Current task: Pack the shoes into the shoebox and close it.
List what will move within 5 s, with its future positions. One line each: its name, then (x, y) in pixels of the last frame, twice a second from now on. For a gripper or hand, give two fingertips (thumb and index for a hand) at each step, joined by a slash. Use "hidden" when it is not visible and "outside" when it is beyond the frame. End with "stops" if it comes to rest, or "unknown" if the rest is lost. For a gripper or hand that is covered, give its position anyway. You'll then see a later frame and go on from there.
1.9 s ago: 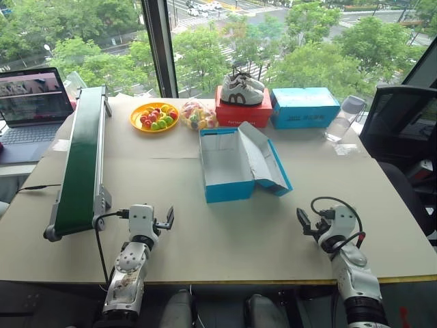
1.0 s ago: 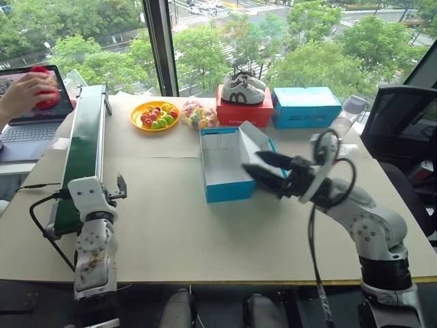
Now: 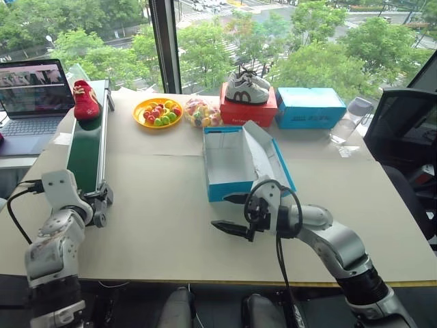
red shoe: (86, 102) (83, 120) (78, 141) (72, 165) (69, 174) (134, 159) (200, 144) (218, 145) (223, 146) (236, 139) (232, 151)
red shoe: hidden hidden (20, 135) (27, 141) (29, 141) (25, 141) (22, 141) (18, 143) (18, 144) (14, 149) (18, 150)
left gripper: (68, 184)/(104, 180) (55, 177)/(91, 174) (44, 171)/(81, 168) (46, 171)/(77, 168) (56, 180)/(72, 178) (123, 164)/(136, 163) (190, 147)/(199, 148) (207, 147)/(216, 149) (206, 150)/(223, 151) (213, 179)/(226, 191) (192, 178)/(203, 193)
right gripper: (211, 223)/(223, 197) (211, 222)/(224, 199) (210, 222)/(224, 201) (210, 222)/(224, 201) (213, 217)/(228, 197) (215, 176)/(224, 169) (216, 135)/(220, 140) (221, 134)/(225, 138) (226, 137)/(230, 140) (238, 131)/(242, 131) (233, 145)/(237, 143)
hand on the left: outside outside (18, 153)/(23, 143) (12, 154)/(19, 143) (18, 157)/(26, 148) (18, 159)/(23, 147) (17, 160)/(19, 147) (15, 163)/(16, 149) (14, 164)/(16, 150) (10, 167)/(10, 153) (12, 167)/(15, 153)

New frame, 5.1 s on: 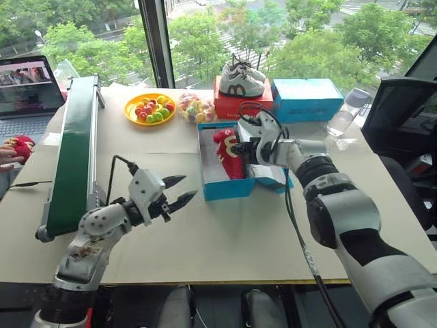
red shoe: (19, 150) (16, 144) (7, 117) (62, 92) (79, 96) (77, 113) (73, 133) (70, 157) (70, 171) (111, 155) (156, 145)
left gripper: (186, 176)/(197, 191) (182, 178)/(193, 194) (165, 159)/(180, 172) (68, 172)/(101, 171) (51, 184)/(87, 180) (55, 184)/(91, 180) (56, 182)/(92, 178) (55, 182)/(90, 180) (61, 180)/(87, 180) (103, 167)/(128, 167) (151, 159)/(173, 159)
right gripper: (231, 149)/(235, 147) (227, 150)/(232, 137) (209, 121)/(219, 115) (209, 194)/(219, 174) (204, 209)/(217, 187) (202, 208)/(216, 187) (199, 220)/(212, 194) (201, 220)/(214, 193) (201, 217)/(214, 191) (205, 190)/(217, 179) (209, 161)/(220, 166)
hand on the left: (13, 167)/(16, 152) (14, 161)/(12, 150) (10, 138)/(10, 129) (61, 106)/(64, 93) (21, 145)/(23, 131) outside outside outside outside outside outside

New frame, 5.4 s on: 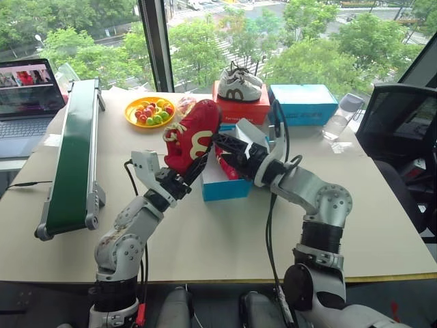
red shoe: (231, 159) (231, 159) (231, 159) (231, 159) (231, 159) (230, 161) (229, 165) (227, 166) (233, 167) (224, 167) (214, 168)
red shoe: (193, 137) (199, 143) (210, 150) (212, 150) (230, 134) (222, 151) (215, 171) (216, 179) (221, 180) (213, 180) (203, 181)
blue shoebox with hinged lid: (242, 164) (242, 164) (242, 164) (242, 164) (242, 164) (239, 163) (238, 166) (237, 170) (242, 170) (233, 170) (222, 172)
left gripper: (188, 152)/(208, 152) (194, 157)/(213, 159) (204, 164)/(223, 167) (203, 165)/(224, 168) (196, 173)/(218, 186) (191, 182)/(213, 198) (192, 184)/(215, 201) (196, 183)/(218, 201) (187, 180)/(208, 199) (189, 178)/(210, 196) (191, 177)/(212, 195)
right gripper: (212, 137)/(221, 156) (215, 136)/(224, 153) (216, 135)/(226, 153) (219, 139)/(225, 149) (237, 122)/(241, 130) (223, 141)/(228, 144) (211, 166)/(216, 159) (202, 170)/(216, 157) (265, 142)/(278, 138) (289, 195)/(301, 188) (274, 199)/(288, 188)

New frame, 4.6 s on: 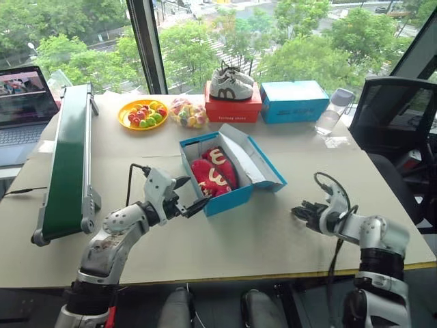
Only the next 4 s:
blue shoebox with hinged lid: (230, 170) (221, 172) (221, 172) (223, 170) (215, 167) (215, 173) stops
left gripper: (190, 177)/(212, 195) (190, 177)/(211, 195) (188, 176)/(209, 194) (186, 173)/(208, 193) (185, 171)/(207, 192) (167, 169)/(190, 188) (162, 168)/(186, 186) (158, 168)/(183, 180) (128, 178)/(157, 178)
right gripper: (291, 210)/(303, 202) (268, 200)/(283, 189) (254, 197)/(271, 186) (254, 181)/(267, 174) (242, 165)/(249, 165) (210, 163)/(217, 161) (196, 172)/(202, 168) (235, 133)/(243, 131) (282, 165)/(285, 161)

